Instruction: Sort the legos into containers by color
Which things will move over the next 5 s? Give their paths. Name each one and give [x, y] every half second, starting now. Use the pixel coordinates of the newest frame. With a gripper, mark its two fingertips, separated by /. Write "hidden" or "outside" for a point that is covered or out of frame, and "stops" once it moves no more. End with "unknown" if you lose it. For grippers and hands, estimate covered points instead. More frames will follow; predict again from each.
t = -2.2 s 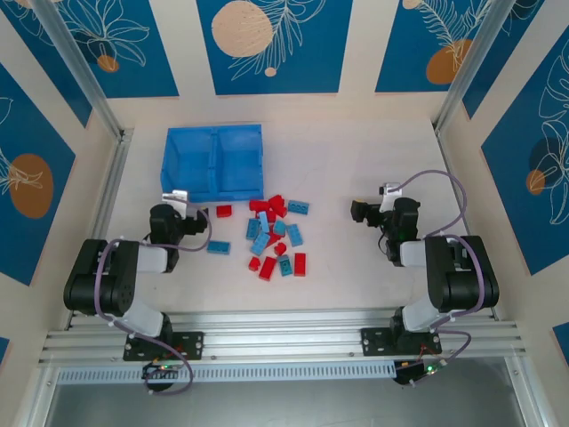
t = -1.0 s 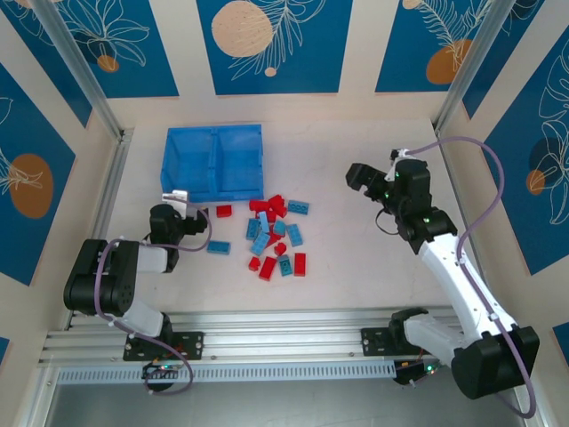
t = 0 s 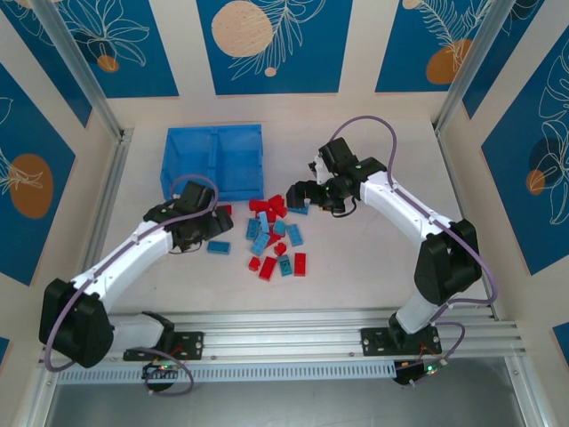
long blue lego brick: [219, 247] [219, 247] [219, 246] [219, 244] [223, 220] [229, 190] [234, 166] [234, 166] hidden hidden [235, 162]
robot's left gripper: [194, 238]/[223, 223] [209, 259]/[230, 235] [215, 252]/[224, 241] [217, 253]/[222, 246] [219, 162]/[227, 156] [229, 162]/[239, 159] [228, 151]/[241, 146] [204, 196]/[232, 192] [209, 213]/[236, 211] [217, 212]/[230, 211] [202, 174]/[215, 171]
robot's right gripper: [291, 205]/[319, 207] [294, 210]/[322, 211] [287, 204]/[313, 202] [280, 204]/[305, 199] [279, 193]/[302, 183] [285, 192]/[310, 181] [286, 191]/[312, 179] [285, 195]/[310, 184] [286, 197]/[311, 185] stops

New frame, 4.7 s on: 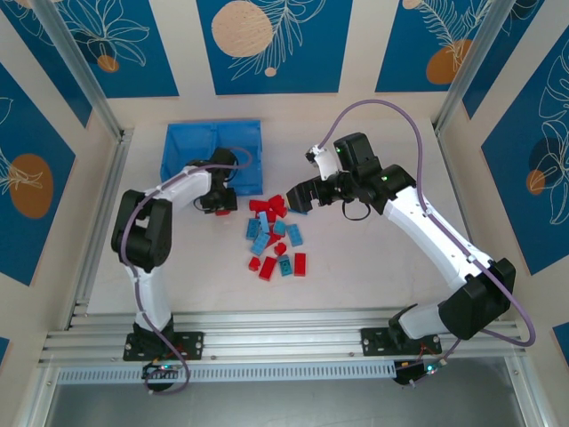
short red lego brick: [222, 209] hidden [193, 168] [194, 165] [195, 164] hidden hidden [195, 164] stops
long blue lego brick: [298, 207] [298, 207] [298, 207] [298, 207] [298, 207] [298, 207] hidden hidden hidden [231, 180] [233, 182]
robot's left gripper: [217, 210]/[229, 209] [180, 143]/[193, 138] [183, 168]/[198, 157] [176, 148]/[195, 133] [200, 165]/[234, 169] [189, 195]/[222, 208] [194, 195]/[226, 209] [186, 195]/[220, 199] [181, 198]/[216, 200] [188, 201]/[221, 206] [218, 213]/[244, 213]
robot's right gripper: [290, 198]/[315, 186] [288, 199]/[313, 187] [289, 196]/[315, 184] [290, 195]/[316, 184] [291, 214]/[313, 197] [294, 217]/[307, 206] [298, 212]/[303, 210] [256, 165]/[262, 164] [231, 165]/[238, 165] [226, 161]/[237, 162] [262, 142]/[277, 146]

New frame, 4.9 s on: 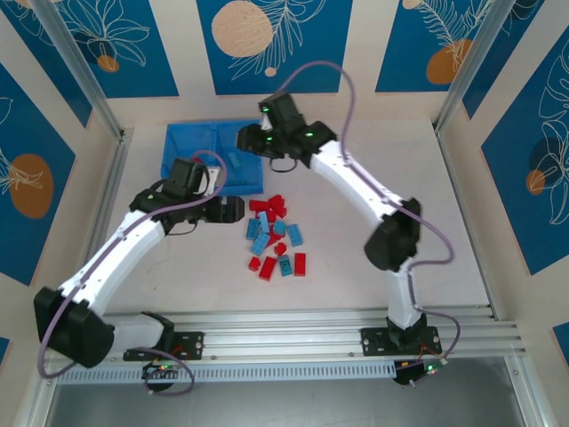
long blue lego brick: [260, 243] [260, 243] [260, 243] hidden hidden hidden [228, 170] stops
robot's left gripper: [213, 209]/[241, 210] [247, 232]/[267, 238] [254, 244]/[265, 249] [257, 228]/[264, 232] [230, 148]/[239, 148] [228, 152]/[246, 150] [223, 172]/[243, 175] [212, 199]/[239, 214] [214, 199]/[241, 214] [211, 199]/[239, 215] [183, 189]/[219, 196]
robot's right gripper: [241, 142]/[256, 145] [305, 173]/[322, 181] [306, 175]/[324, 185] [307, 177]/[324, 187] [307, 178]/[324, 188] [308, 178]/[327, 188] [280, 202]/[303, 208] [269, 221]/[287, 225] [276, 228]/[288, 231] [279, 224]/[288, 226] [236, 159]/[245, 157]

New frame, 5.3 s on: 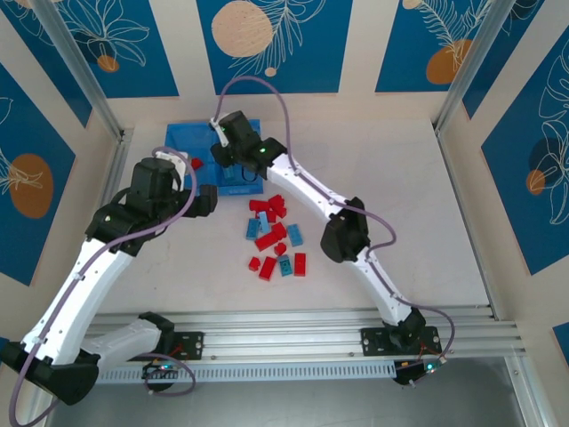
round red lego piece: [254, 264] [254, 264] [254, 264] [254, 264] hidden [251, 261] hidden hidden [199, 169] stops
robot's left gripper: [172, 187]/[210, 191] [174, 197]/[210, 201] [221, 228]/[248, 240] [242, 257]/[261, 267] [249, 259]/[259, 264] [250, 260]/[256, 262] [227, 193]/[234, 195] [177, 169]/[185, 167] [171, 158]/[185, 153] [200, 196]/[218, 199] [202, 215]/[221, 222]
robot's right gripper: [218, 149]/[226, 145] [216, 163]/[228, 154] [250, 124]/[270, 120] [290, 164]/[313, 165] [291, 166]/[314, 167] [288, 176]/[310, 179] [275, 188]/[297, 191] [274, 186]/[296, 190] [274, 186]/[296, 191] [254, 213]/[277, 211] [258, 221]/[267, 220]

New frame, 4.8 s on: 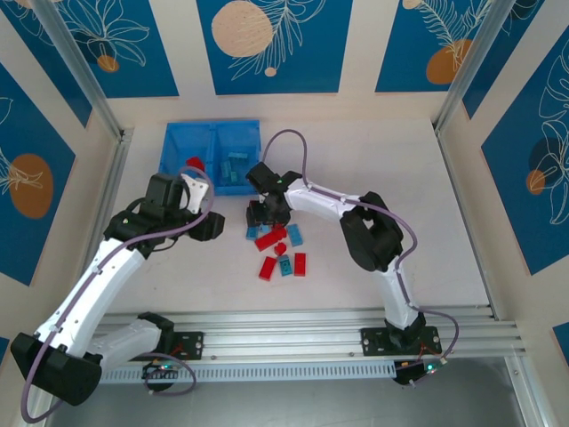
light blue lego brick: [264, 222] [265, 217] hidden hidden [244, 169] [244, 169] [244, 169] hidden hidden [244, 169] [244, 169]
long red lego brick: [268, 240] [268, 240] [268, 240] [268, 240] [268, 240] [268, 240] [268, 240] hidden hidden [183, 162] [186, 170]
robot's left gripper: [202, 216]/[221, 222] [201, 212]/[222, 219] [184, 201]/[215, 209] [179, 201]/[213, 207] [191, 204]/[223, 212] [247, 224]/[267, 240] [262, 232]/[273, 244] [263, 239]/[272, 250] [264, 233]/[270, 240] [200, 164]/[209, 164] [181, 161]/[189, 158]
robot's right gripper: [255, 222]/[271, 221] [260, 215]/[267, 214] [232, 160]/[239, 159] [233, 170]/[242, 167] [230, 153]/[243, 150] [302, 153]/[319, 156] [331, 183]/[348, 191] [330, 188]/[347, 196] [319, 192]/[337, 200] [301, 193]/[318, 200] [295, 187]/[313, 194]

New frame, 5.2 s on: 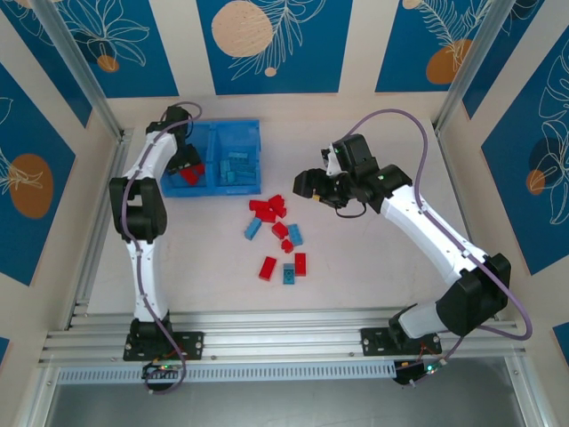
long blue lego brick: [253, 229] [253, 229] [253, 229] [253, 229] [253, 221] [252, 211] [251, 201] [247, 190] [242, 177] [243, 172] [244, 173]
robot's left gripper: [177, 171]/[192, 165] [174, 144]/[191, 138] [188, 214]/[211, 222] [177, 206]/[210, 218] [175, 201]/[209, 212] [176, 201]/[210, 212] [177, 199]/[211, 210] [173, 198]/[208, 205] [173, 201]/[208, 206] [205, 213]/[235, 223] [254, 227]/[279, 239]
robot's right gripper: [295, 189]/[314, 196] [273, 194]/[293, 201] [242, 217]/[263, 223] [247, 226]/[261, 229] [247, 227]/[264, 230] [253, 230]/[263, 232] [251, 215]/[258, 215] [229, 155]/[235, 153] [224, 161]/[235, 156] [248, 138]/[265, 137] [303, 184]/[325, 191]

